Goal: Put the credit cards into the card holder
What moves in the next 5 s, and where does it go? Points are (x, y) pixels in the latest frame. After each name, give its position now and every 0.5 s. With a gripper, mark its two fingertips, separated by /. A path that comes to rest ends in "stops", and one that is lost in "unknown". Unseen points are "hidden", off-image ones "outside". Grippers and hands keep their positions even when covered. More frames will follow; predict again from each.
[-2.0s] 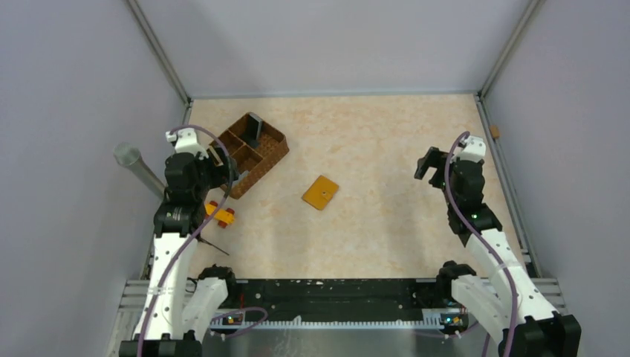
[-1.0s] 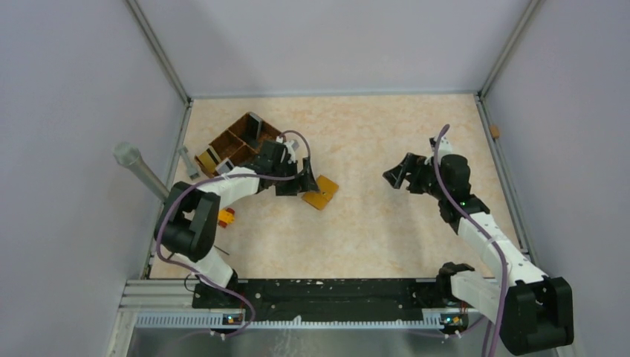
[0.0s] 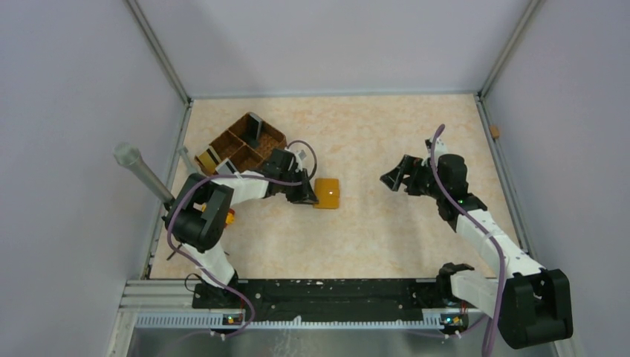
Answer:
orange card holder: (326, 193) (334, 175) (338, 168) (338, 171) (337, 177) (333, 184) (326, 197) (324, 203) (322, 209) (320, 207) (311, 187)
robot's left gripper: (316, 201)/(317, 201) (324, 184)/(324, 184) (324, 177)/(324, 177) (324, 183)/(326, 185) (328, 184)/(330, 186) (328, 185)/(328, 185) (319, 198)/(319, 198) (321, 204)/(321, 204) (320, 209)/(320, 209) (315, 204)/(315, 204) (305, 187)/(305, 187)
robot's right gripper: (382, 177)/(401, 180) (370, 177)/(386, 180) (361, 154)/(370, 155) (343, 161)/(343, 161) (339, 167)/(339, 167) (338, 173)/(340, 168) (345, 179)/(349, 169) (335, 209)/(336, 200) (330, 215)/(330, 214) (327, 219)/(327, 219) (327, 189)/(337, 175)

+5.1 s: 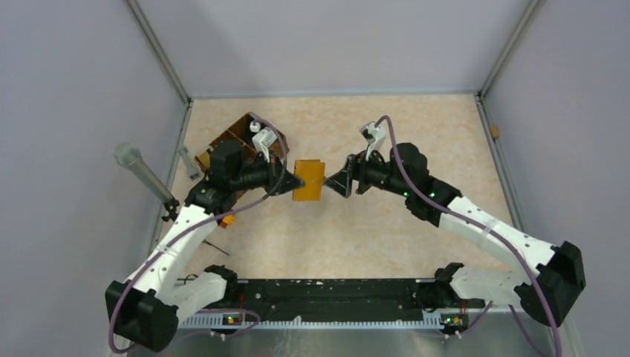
orange card holder: (308, 179) (310, 186) (314, 196) (322, 222) (319, 230) (319, 227) (318, 227) (317, 228) (324, 229) stops
robot's left gripper: (303, 182)/(303, 182) (303, 181)/(303, 181) (310, 196)/(310, 196) (299, 210)/(316, 208) (306, 215)/(321, 212) (304, 220)/(318, 216) (305, 222)/(314, 219) (306, 224)/(307, 223) stops
robot's right gripper: (324, 181)/(338, 172) (313, 185)/(325, 182) (329, 186)/(329, 186) (334, 210)/(335, 210) (329, 212)/(329, 212) (325, 211)/(325, 211) (325, 211)/(325, 211) (342, 213)/(342, 213) (349, 220)/(349, 220) stops

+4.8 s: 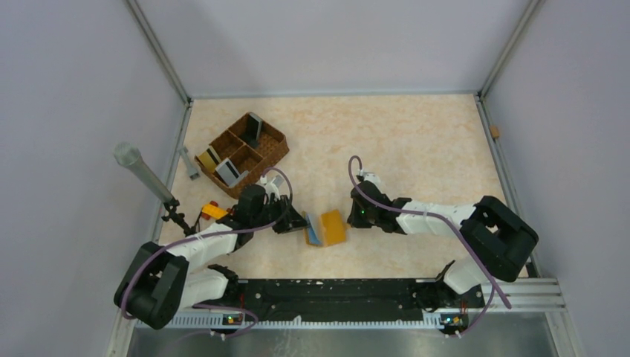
robot's left gripper: (308, 224)/(310, 224) (309, 222)/(309, 222) (306, 225)/(306, 225) (306, 225)/(306, 225) (306, 225)/(306, 225) (304, 226)/(304, 225) (290, 220)/(305, 216) (299, 220)/(310, 216) (305, 222)/(306, 221) (309, 220)/(309, 220) (312, 217)/(312, 217)
robot's right gripper: (350, 221)/(350, 221) (350, 218)/(354, 218) (342, 206)/(348, 205) (300, 231)/(302, 230) (319, 233)/(320, 232) (332, 233)/(334, 232) (329, 233)/(332, 232) (329, 233)/(332, 232) (329, 234)/(332, 233) (327, 233)/(330, 232) (322, 231)/(325, 231)

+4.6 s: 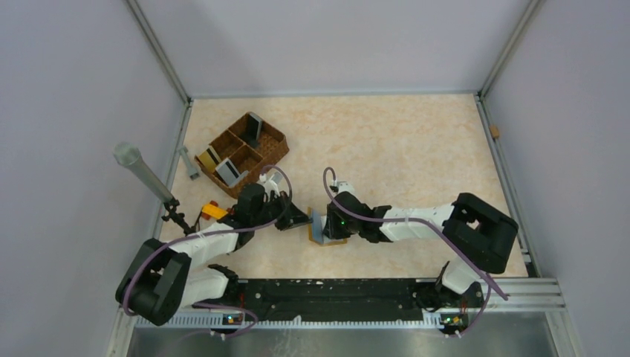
orange card holder: (328, 227) (321, 223) (315, 218) (310, 216) (316, 220) (320, 223) stops
robot's left gripper: (312, 219)/(312, 219) (309, 217)/(309, 217) (301, 215)/(301, 215) (297, 205)/(297, 205) (305, 215)/(305, 215) (302, 216)/(305, 215) (300, 216)/(308, 214) (295, 218)/(303, 216) (284, 222)/(300, 220) (287, 205)/(307, 202) (277, 190)/(302, 186)
robot's right gripper: (324, 232)/(327, 232) (327, 230)/(331, 230) (341, 222)/(351, 221) (349, 219)/(360, 219) (346, 215)/(359, 214) (337, 221)/(353, 219) (332, 216)/(350, 214) (339, 223)/(350, 222) (340, 221)/(349, 220) (339, 222)/(353, 220) (330, 217)/(346, 215)

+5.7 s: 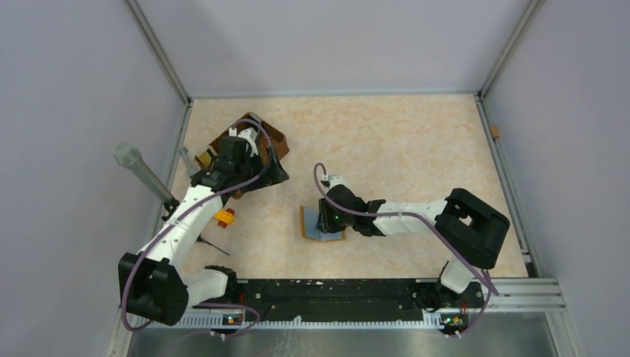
robot's left gripper: (262, 183)/(286, 176) (262, 183)/(285, 175) (260, 182)/(284, 175) (259, 183)/(282, 176) (256, 181)/(280, 174) (241, 163)/(267, 154) (210, 155)/(238, 149) (213, 151)/(240, 153) (208, 163)/(232, 165) (207, 170)/(227, 172) (207, 169)/(221, 171)
robot's right gripper: (317, 226)/(322, 225) (313, 224)/(321, 222) (311, 225)/(321, 222) (310, 226)/(322, 221) (307, 219)/(323, 213) (330, 203)/(345, 199) (345, 187)/(361, 184) stops

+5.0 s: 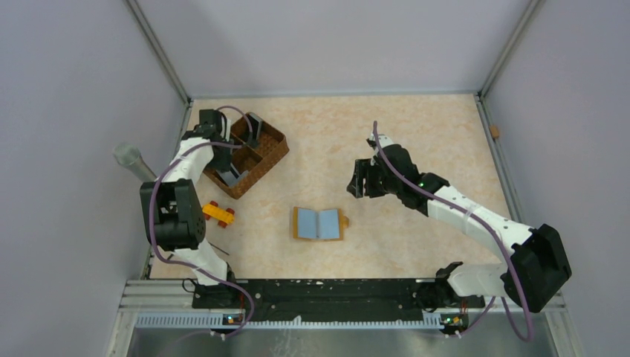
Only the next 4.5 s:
robot's left gripper: (207, 169)/(221, 171) (206, 167)/(218, 169) (208, 167)/(222, 169) (211, 171)/(222, 172) (211, 171)/(220, 172) (209, 171)/(219, 172) (207, 171)/(215, 172) (211, 173)/(213, 174) (213, 176)/(214, 176) (216, 178)/(216, 178)

